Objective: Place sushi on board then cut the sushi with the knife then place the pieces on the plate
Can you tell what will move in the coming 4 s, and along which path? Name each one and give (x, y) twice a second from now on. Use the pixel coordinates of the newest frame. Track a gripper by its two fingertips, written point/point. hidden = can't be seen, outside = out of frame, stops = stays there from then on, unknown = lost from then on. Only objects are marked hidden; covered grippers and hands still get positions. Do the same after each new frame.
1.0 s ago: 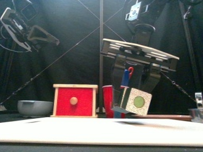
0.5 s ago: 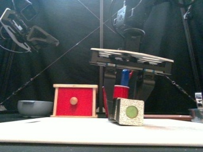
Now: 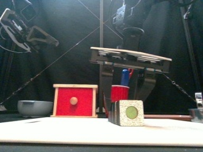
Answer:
red knife with loop handle: (123, 90) (123, 90) (123, 90) (123, 90) (123, 90) (123, 90) (117, 90) (121, 90) (120, 89)
left gripper: (58, 44)/(56, 46) (58, 45)/(56, 46) (57, 45)/(56, 47) (59, 47)/(57, 49) (61, 50)/(59, 52) (60, 52)/(58, 53) (60, 52)/(58, 53) (60, 52)/(58, 54) (59, 54)/(57, 56)
right gripper: (108, 119)/(132, 121) (92, 56)/(111, 65) (103, 37)/(112, 43) (128, 48)/(129, 54) (134, 61)/(133, 63) (130, 74)/(128, 76) (128, 80)/(127, 81) (128, 80)/(127, 81) (126, 79)/(126, 80)

